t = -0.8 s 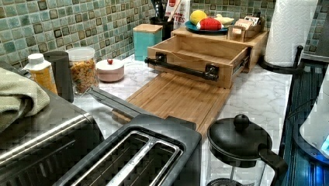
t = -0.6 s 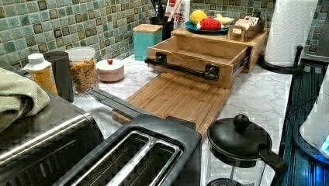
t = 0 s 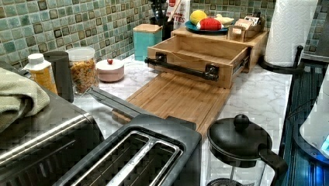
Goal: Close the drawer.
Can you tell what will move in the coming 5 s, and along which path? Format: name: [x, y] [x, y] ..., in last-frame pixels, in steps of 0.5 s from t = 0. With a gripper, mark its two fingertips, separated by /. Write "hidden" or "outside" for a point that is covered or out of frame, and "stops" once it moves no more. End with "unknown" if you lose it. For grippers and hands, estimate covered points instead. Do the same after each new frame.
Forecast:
wooden drawer with black handle: [198, 60] [198, 60] [198, 60] [198, 60] [198, 60] [199, 59] [203, 56] [210, 51] [215, 47] stops
black robot gripper: [161, 21]/[159, 20] [158, 44]/[155, 43] [153, 64]/[150, 63] [160, 75]/[156, 74] [167, 81]/[163, 80] [175, 80]/[172, 79] [181, 76]/[178, 75] [190, 69]/[187, 68] [198, 61]/[195, 60] [200, 59]/[197, 58] [200, 59]/[197, 58]

